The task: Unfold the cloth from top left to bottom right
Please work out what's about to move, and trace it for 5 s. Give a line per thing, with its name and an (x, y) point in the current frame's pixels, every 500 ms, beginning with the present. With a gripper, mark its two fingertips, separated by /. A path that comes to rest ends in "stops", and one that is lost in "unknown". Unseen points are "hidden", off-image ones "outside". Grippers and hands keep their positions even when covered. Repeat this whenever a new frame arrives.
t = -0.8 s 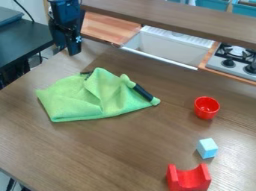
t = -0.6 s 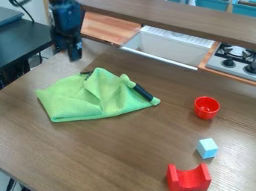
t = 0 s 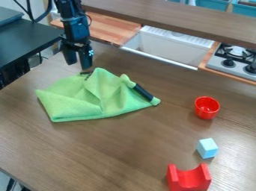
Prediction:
green cloth: (96, 97) (96, 97) (96, 97) (96, 99) (97, 101) (97, 100) (97, 98) (95, 101) (93, 104) (94, 105) (97, 111)
black robot gripper: (72, 63)/(87, 69) (74, 68)/(90, 73) (76, 68)/(91, 73) (79, 74)/(93, 78) (83, 81)/(92, 84) (83, 79)/(90, 81) (83, 73)/(88, 75) (84, 79)/(89, 81) (86, 85)/(91, 88) (77, 104)/(81, 106) (69, 127)/(73, 130)

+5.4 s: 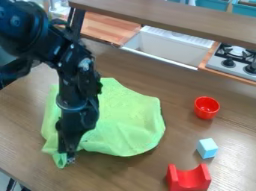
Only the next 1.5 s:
green cloth: (102, 119) (94, 124) (91, 131) (90, 136)
black robot gripper: (63, 152)/(70, 156) (74, 157)/(81, 160) (86, 148)/(92, 153) (93, 142)/(98, 150)

